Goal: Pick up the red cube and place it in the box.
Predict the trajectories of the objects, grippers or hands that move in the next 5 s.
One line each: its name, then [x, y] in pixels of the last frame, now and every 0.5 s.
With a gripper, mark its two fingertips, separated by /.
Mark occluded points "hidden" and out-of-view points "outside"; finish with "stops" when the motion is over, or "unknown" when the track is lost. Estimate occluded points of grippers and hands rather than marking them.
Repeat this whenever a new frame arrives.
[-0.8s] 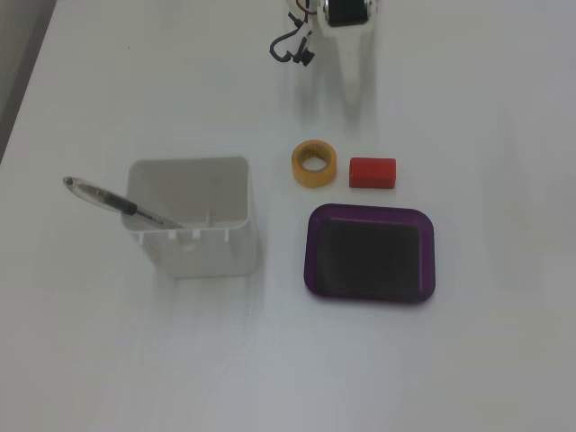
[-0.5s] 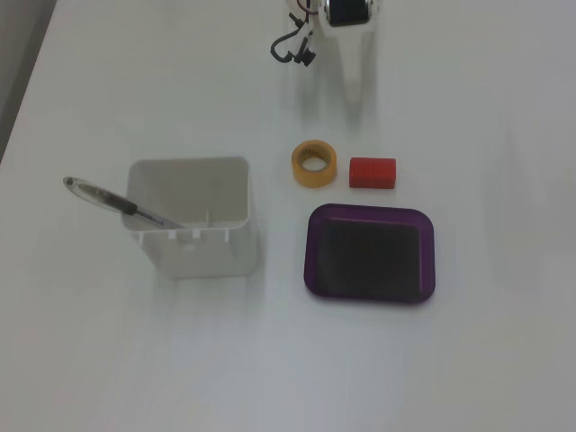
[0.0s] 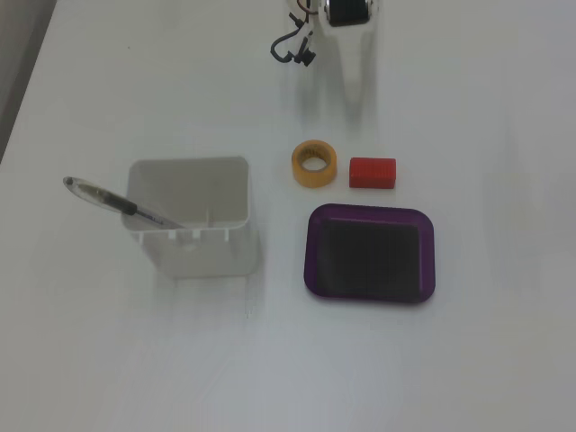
red cube: [373, 173] [373, 173] [373, 173] [373, 173] [355, 171] [352, 174] [354, 178] [355, 183] [355, 185] [355, 185] [359, 181]
gripper: [349, 107]/[349, 107] [352, 92]/[352, 92] [363, 86]/[363, 86] [396, 131]/[402, 145] [383, 151]/[387, 169] [389, 154]/[393, 172] [359, 146]/[353, 164] [363, 141]/[356, 164] [363, 141]/[356, 165] [353, 148]/[344, 170] [347, 152]/[338, 176]

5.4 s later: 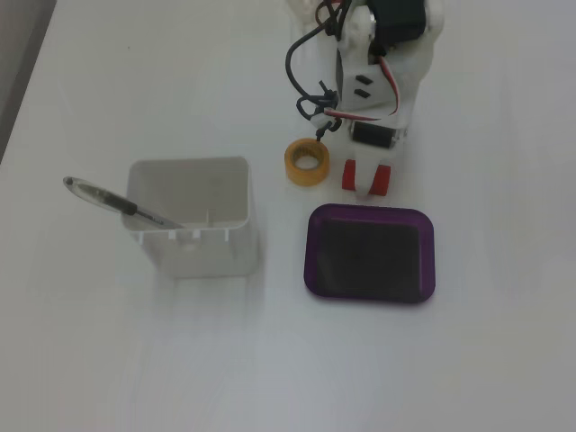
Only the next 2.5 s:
red cube: [366, 177] [369, 174] [381, 179] [385, 195] [373, 211] [360, 227]
gripper: [371, 156]/[365, 180] [370, 160]/[368, 171] [373, 153]/[372, 159] [381, 186]/[381, 191] [356, 219]/[356, 224] [357, 214]/[357, 230]

